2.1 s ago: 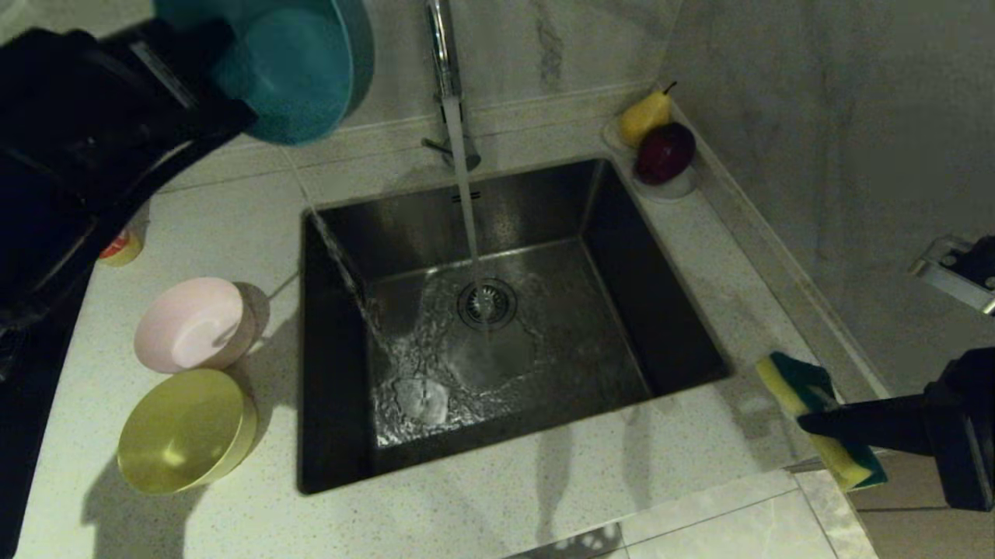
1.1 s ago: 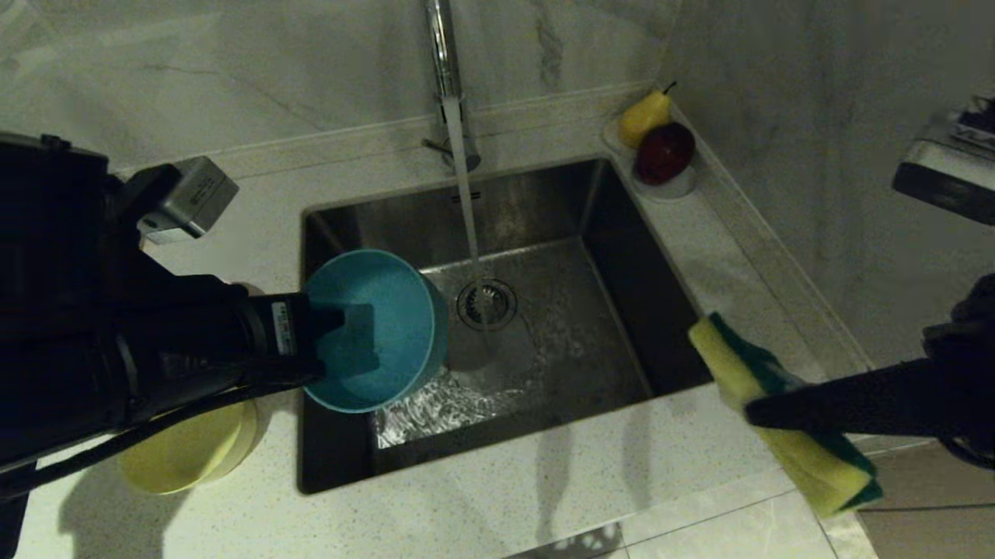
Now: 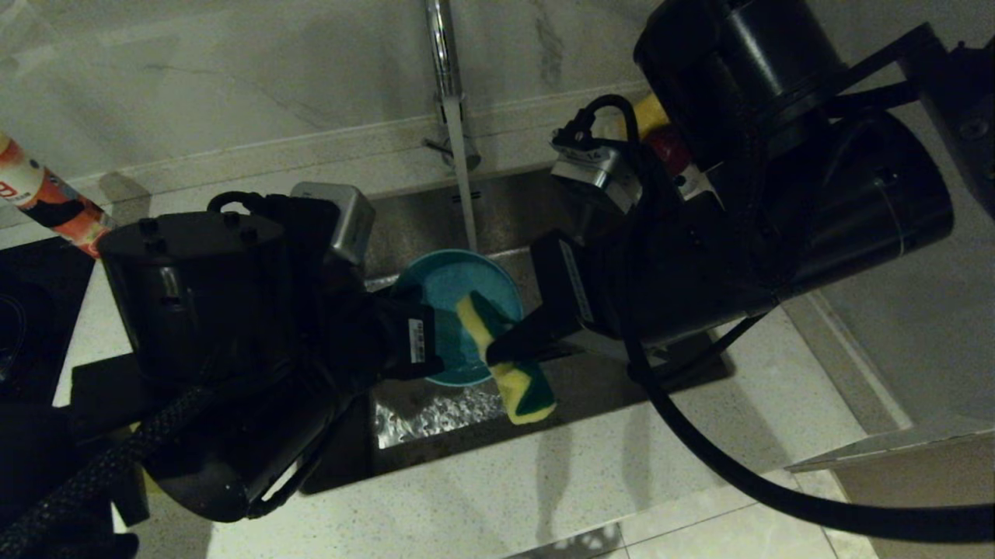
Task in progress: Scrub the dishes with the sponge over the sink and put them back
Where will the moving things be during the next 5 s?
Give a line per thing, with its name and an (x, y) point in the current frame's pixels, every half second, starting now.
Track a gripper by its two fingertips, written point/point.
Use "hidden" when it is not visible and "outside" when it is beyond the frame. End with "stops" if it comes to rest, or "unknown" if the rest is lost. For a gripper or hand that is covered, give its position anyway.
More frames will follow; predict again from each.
teal bowl: (454, 317) (456, 335) (461, 343) (463, 349) (460, 349) (454, 336) (462, 321) (460, 321) (460, 328) (461, 340) (460, 343)
yellow-green sponge: (505, 357) (491, 354) (490, 341) (494, 339) (509, 351) (505, 368) (477, 387) (490, 372) (509, 343) (505, 323) (491, 335)
robot's left gripper: (409, 289)/(412, 290) (416, 310)/(419, 310) (414, 311)/(417, 312) (416, 319)/(419, 320) (415, 317)/(418, 317) (411, 301)/(414, 302) (417, 289)/(420, 290) (417, 288)/(420, 288) (413, 291)/(417, 292) (416, 305)/(419, 305) (420, 324)/(424, 324)
robot's right gripper: (492, 363)/(495, 364) (479, 356)/(481, 357) (483, 345)/(485, 346) (487, 334)/(489, 335) (508, 343)/(510, 343) (497, 373)/(499, 374) (469, 390)/(471, 390) (464, 395)/(467, 395) (515, 341)/(517, 341) (503, 315)/(505, 316) (484, 316)/(486, 316)

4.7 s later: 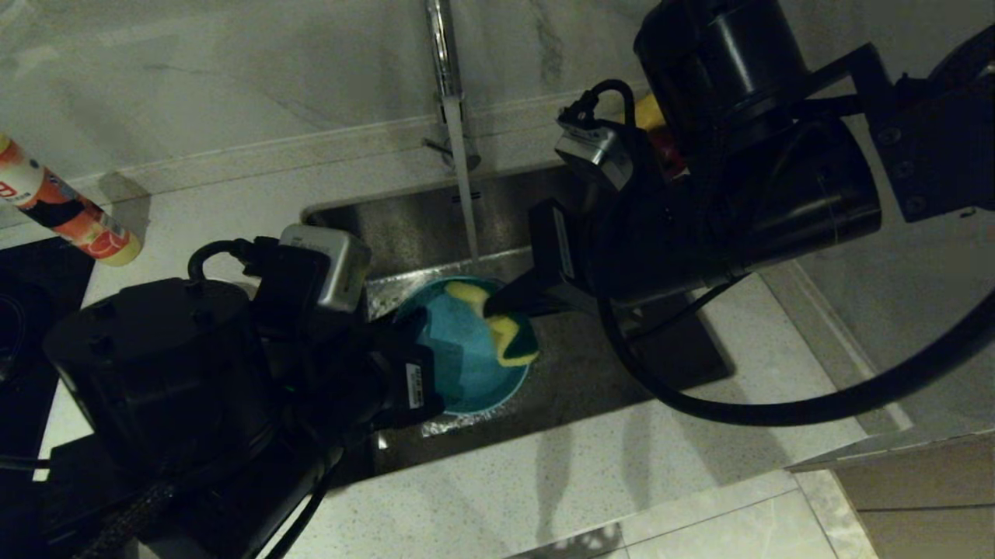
teal bowl: (460, 346) (459, 341) (457, 333) (450, 327) (444, 334) (427, 339) (416, 350) (423, 344) (437, 325) (444, 310) (448, 296)
yellow-green sponge: (494, 320) (488, 349) (486, 374) (495, 376) (497, 344) (508, 320) (576, 290) (675, 287) (779, 304) (809, 307) (812, 305)
robot's left gripper: (417, 314)/(420, 315) (420, 318)/(423, 319) (415, 297)/(418, 298) (407, 295)/(411, 295) (399, 301)/(402, 301) (386, 306)/(389, 307) (369, 318)/(372, 318) (380, 341)/(383, 341) (396, 337)/(398, 337) (417, 314)/(419, 313) (411, 307)/(413, 306)
robot's right gripper: (491, 313)/(493, 313) (470, 333)/(471, 334) (480, 381)/(482, 381) (491, 381)/(493, 381) (493, 345)/(495, 346) (491, 333)/(493, 334) (546, 287)/(548, 288) (664, 313)/(665, 314) (762, 315)/(763, 316) (786, 305)/(786, 306) (784, 310)/(785, 311)

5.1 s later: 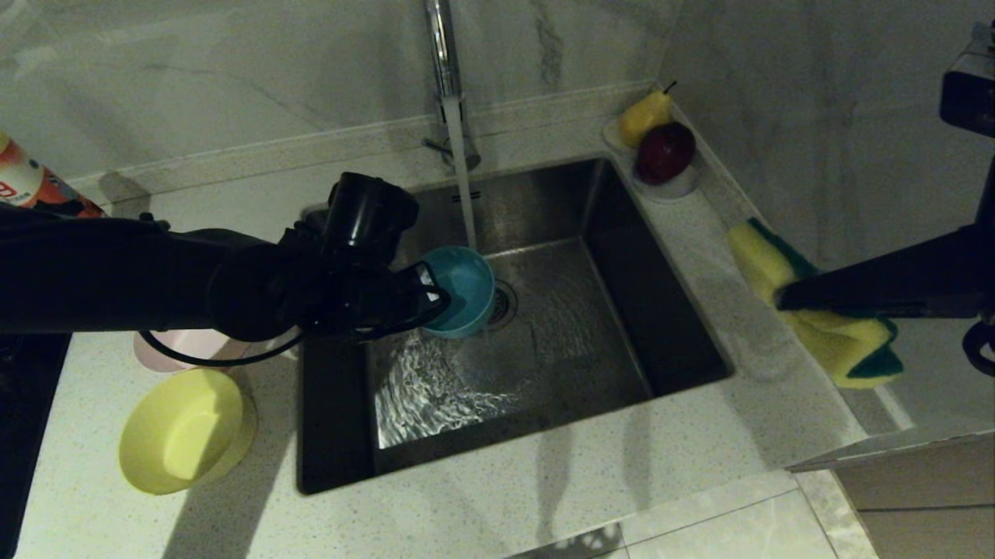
teal bowl: (449, 292) (455, 291) (460, 291) (458, 296) (463, 296) (464, 293) (435, 265) (394, 227) (353, 159) (311, 94) (271, 59)
yellow-green sponge: (813, 304) (820, 303) (826, 303) (825, 315) (819, 317) (816, 312) (840, 319) (836, 325) (817, 337) (800, 347) (786, 351)
robot's left gripper: (414, 306)/(416, 305) (424, 300)/(426, 299) (423, 306)/(425, 306) (421, 313)/(423, 312) (426, 307)/(428, 306) (430, 311)/(432, 310) (398, 280)/(400, 279) (350, 227)/(353, 226) (299, 146)/(302, 145) (265, 91)/(269, 90) (211, 41)/(215, 40)
robot's right gripper: (782, 307)/(783, 308) (792, 298)/(793, 300) (794, 309)/(794, 310) (794, 319)/(795, 320) (783, 315)/(783, 316) (782, 315)/(783, 316) (807, 321)/(808, 322) (804, 327)/(805, 328) (785, 346)/(786, 347) (771, 349)/(772, 350) (756, 355)/(757, 356)

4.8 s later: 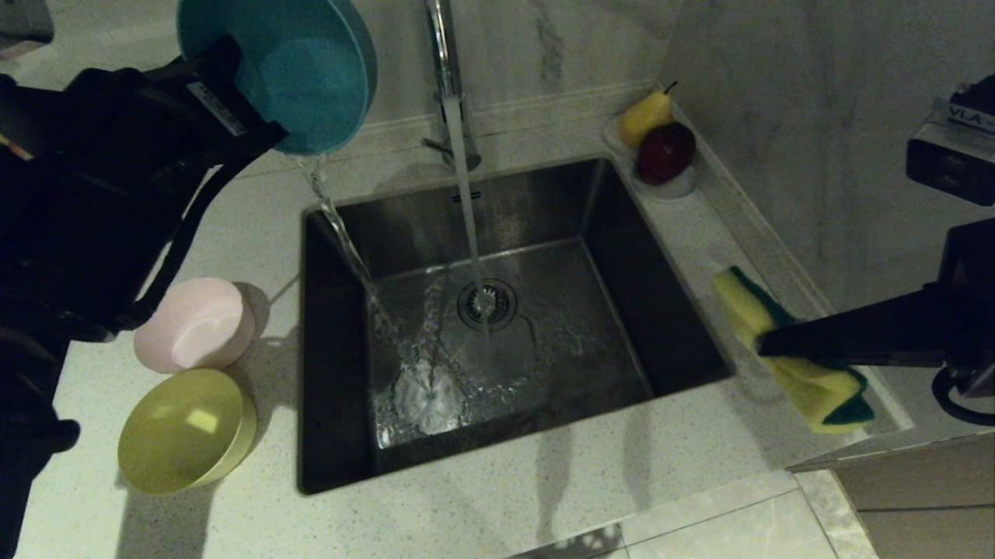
teal bowl: (277, 57) (261, 61) (277, 112) (219, 56) (229, 89) (286, 193) (279, 280) (188, 257) (77, 254) (19, 282) (0, 298)
yellow-green sponge: (791, 349) (778, 355) (796, 367) (801, 383) (796, 384) (790, 376) (804, 359) (808, 374) (812, 391) (814, 401) (808, 410)
robot's left gripper: (228, 50)/(231, 50) (198, 39)/(202, 38) (261, 146)/(265, 146) (153, 22)/(156, 21) outside (250, 177)/(254, 177) (246, 293)/(249, 292) (159, 284)/(161, 282) (24, 297)/(27, 294) outside outside
robot's right gripper: (764, 352)/(765, 353) (748, 358)/(749, 359) (766, 362)/(766, 363) (780, 389)/(781, 390) (749, 396)/(750, 396) (763, 375)/(764, 376) (781, 362)/(782, 363) (786, 374)/(787, 375) (791, 394)/(792, 395) (794, 400)/(795, 401) (784, 410)/(785, 411)

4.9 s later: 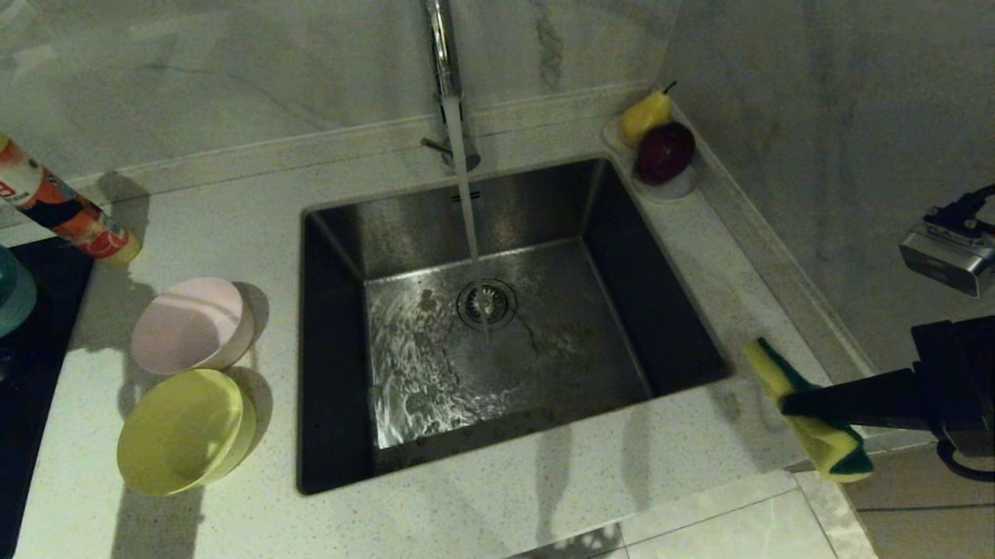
teal bowl: (0, 295) (0, 304) (0, 314) (0, 320) (0, 315) (0, 320) (0, 318) (0, 318) (0, 318) hidden hidden
yellow-green sponge: (808, 410) (807, 412) (806, 413) (805, 415) (807, 421) (810, 418) (816, 411) (821, 416) (822, 418) (827, 418) (831, 418)
robot's left gripper: outside outside outside outside outside outside outside outside (39, 339)/(40, 338) (53, 372)/(116, 344) (74, 403)/(157, 359)

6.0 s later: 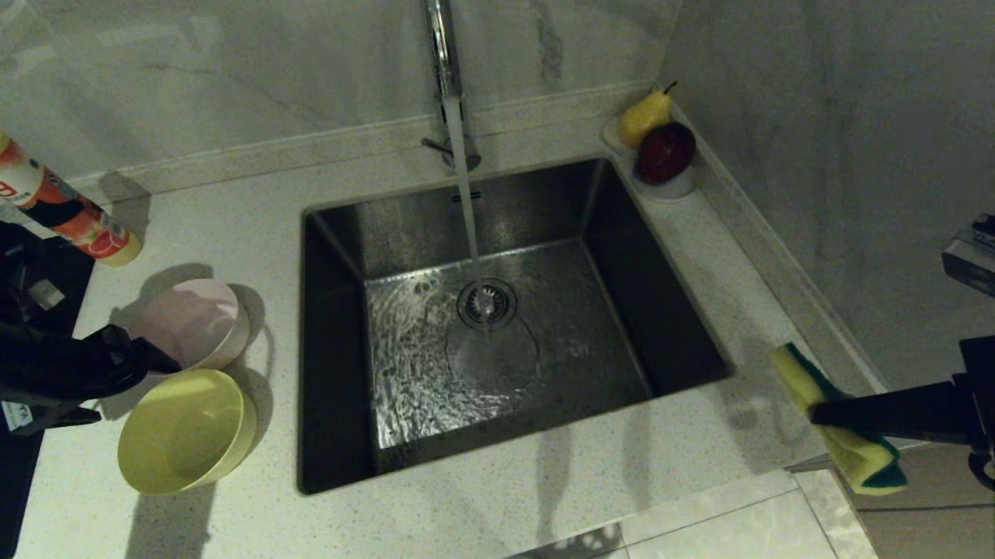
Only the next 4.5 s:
yellow-green sponge: (838, 419) (845, 421) (846, 425) (841, 433) (841, 429) (840, 423) (847, 418) (856, 417) stops
pink bowl: (188, 328) (169, 338) (161, 322) (128, 297) (173, 249) (307, 237) (411, 241) (445, 249) (440, 249) (434, 250)
yellow bowl: (188, 432) (190, 449) (203, 526) (205, 537) stops
robot's left gripper: (94, 418)/(174, 372) (134, 391)/(139, 388) (121, 354)/(122, 354) (87, 334)/(88, 333) (138, 287)/(139, 286) (281, 257)/(282, 256) (383, 263)/(384, 263) (424, 274)/(425, 274) (430, 286)/(431, 286) (406, 283)/(407, 283)

